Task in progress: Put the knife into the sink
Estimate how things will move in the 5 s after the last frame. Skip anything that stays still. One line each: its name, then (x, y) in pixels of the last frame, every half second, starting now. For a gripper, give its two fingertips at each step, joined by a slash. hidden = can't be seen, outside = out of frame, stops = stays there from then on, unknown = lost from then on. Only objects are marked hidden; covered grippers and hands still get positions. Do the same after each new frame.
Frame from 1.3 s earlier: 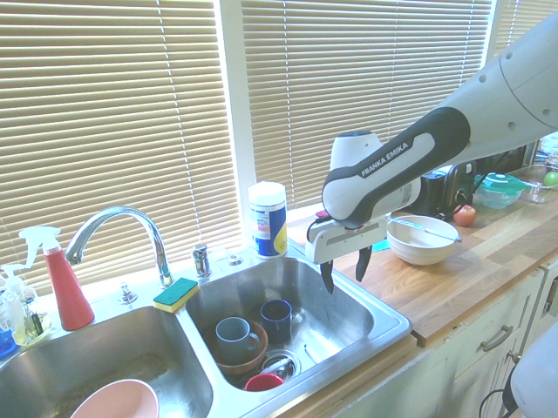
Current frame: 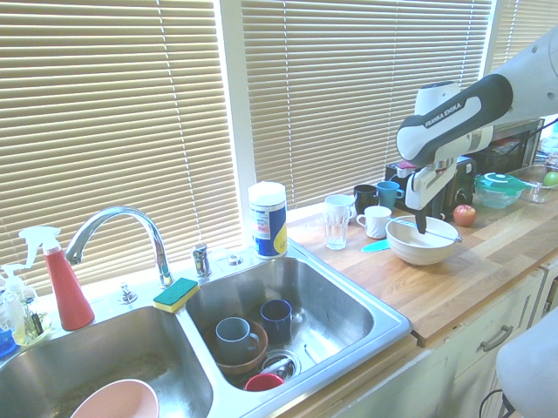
silver table knife: (425, 229) (425, 229) (425, 229) (425, 229) (423, 222) (398, 222) (333, 254) (284, 294) (269, 324) (262, 337) (262, 341)
robot gripper: (422, 234)/(440, 219) (427, 240)/(444, 225) (429, 240)/(442, 230) (432, 240)/(439, 233) (431, 232)/(435, 229) (406, 233)/(409, 230) (340, 265)/(346, 262) (288, 305)/(296, 301) (272, 336)/(278, 332) (263, 348)/(270, 344) (260, 350)/(268, 347)

